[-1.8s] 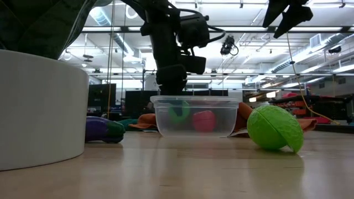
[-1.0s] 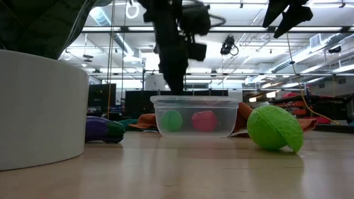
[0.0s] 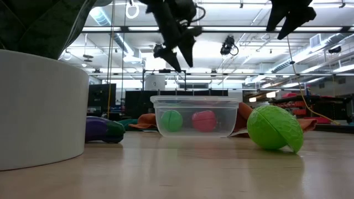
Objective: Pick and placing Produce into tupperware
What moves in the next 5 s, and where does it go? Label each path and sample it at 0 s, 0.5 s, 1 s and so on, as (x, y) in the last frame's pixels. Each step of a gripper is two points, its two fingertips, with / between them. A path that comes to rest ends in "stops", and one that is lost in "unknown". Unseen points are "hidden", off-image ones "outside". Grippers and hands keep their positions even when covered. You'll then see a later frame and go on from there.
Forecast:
robot's left gripper: (180, 74)/(192, 69) (184, 95)/(195, 92) (187, 97)/(197, 94) (186, 112)/(197, 110) (185, 113)/(197, 112) (185, 113)/(199, 112) (182, 118)/(197, 117) (180, 122)/(195, 123) (183, 122)/(199, 122) stops

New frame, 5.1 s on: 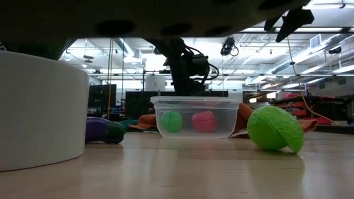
dark green toy bell pepper: hidden hidden hidden hidden (194, 100) (198, 77) (202, 69) (186, 85) (175, 113) (175, 118) (175, 121)
robot's left gripper: (183, 123)/(197, 123) (183, 123)/(195, 123) (183, 123)/(194, 123) (182, 118)/(193, 118) (187, 107)/(197, 104) (192, 80)/(203, 72) (198, 71)/(211, 60) (179, 89)/(191, 84) (168, 113)/(179, 114) (172, 115)/(182, 115) (171, 116)/(184, 113)
robot's right gripper: (266, 31)/(276, 41) (266, 31)/(276, 41) (266, 31)/(276, 41) (266, 31)/(276, 41) (270, 30)/(279, 39) (280, 28)/(289, 37) (283, 26)/(292, 36) (286, 26)/(293, 36) stops

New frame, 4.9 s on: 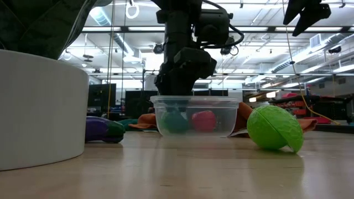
robot's left gripper: (171, 116)/(183, 113) (172, 102)/(186, 96) (181, 39)/(196, 24) (148, 45)/(165, 29) (122, 48)/(136, 33) (111, 44)/(123, 31) (108, 42)/(118, 28) stops
robot's right gripper: (286, 26)/(293, 36) (286, 26)/(293, 35) (291, 22)/(298, 32) (294, 20)/(300, 32) (298, 21)/(301, 42) (306, 23)/(302, 56) (284, 40)/(265, 67) (305, 84)/(257, 88) (306, 112)/(251, 110) (302, 138)/(248, 132) (292, 134)/(251, 130)

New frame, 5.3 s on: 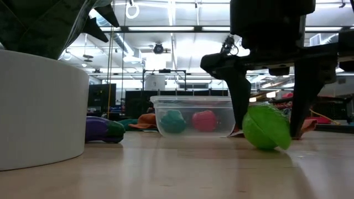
light green toy cabbage: (267, 128) (240, 84) (211, 64) (192, 78) (197, 97) (202, 106) (211, 113) (212, 119) stops
clear plastic container: (195, 116) (195, 116) (195, 116) (195, 116) (195, 116) (197, 116) (202, 116) stops
robot's left gripper: (108, 43)/(119, 29) (108, 43)/(118, 29) (108, 43)/(119, 29) (108, 43)/(119, 29) (107, 43)/(119, 30) (107, 43)/(119, 29) (107, 43)/(119, 29) (107, 43)/(119, 29) (106, 44)/(117, 31) (99, 48)/(110, 35) (97, 49)/(108, 36)
robot's right gripper: (288, 135)/(248, 129) (266, 96)/(233, 93) (208, 63)/(194, 60) (193, 73)/(188, 75) (194, 101)/(189, 101) (199, 105)/(195, 106) (210, 115)/(205, 115) (207, 112)/(200, 112) (191, 65)/(188, 70) (229, 35)/(225, 44) (288, 55)/(282, 66)

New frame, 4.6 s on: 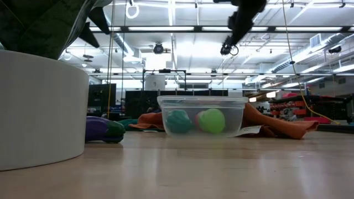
robot's left gripper: (98, 48)/(109, 36) (97, 49)/(107, 36) (89, 52)/(101, 40) (81, 54)/(96, 40) (86, 69)/(101, 57) (40, 104)/(65, 93) (24, 103)/(49, 84) (22, 105)/(46, 83) (29, 120)/(54, 92) (18, 123)/(44, 94) (23, 136)/(52, 107)
robot's right gripper: (238, 35)/(234, 45) (289, 59)/(283, 70) (296, 67)/(283, 78) (313, 73)/(298, 83) (299, 65)/(290, 78) (304, 60)/(300, 76) (308, 58)/(303, 75) (311, 56)/(306, 73) (320, 52)/(314, 71) stops

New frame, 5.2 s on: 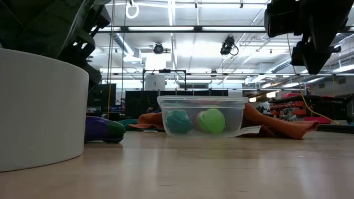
robot's left gripper: (21, 140)/(50, 111) (21, 140)/(50, 112) (26, 136)/(46, 117) (35, 136)/(50, 119) (52, 135)/(65, 120) (58, 133)/(67, 124) (62, 134)/(70, 122) (59, 139)/(74, 127) (21, 118)/(30, 104) outside (3, 119)/outside
robot's right gripper: (321, 51)/(314, 71) (321, 52)/(314, 71) (321, 52)/(313, 71) (320, 52)/(313, 72) (320, 52)/(312, 72) (318, 53)/(311, 72) (318, 53)/(311, 72) (317, 54)/(310, 72) (316, 55)/(308, 73) stops

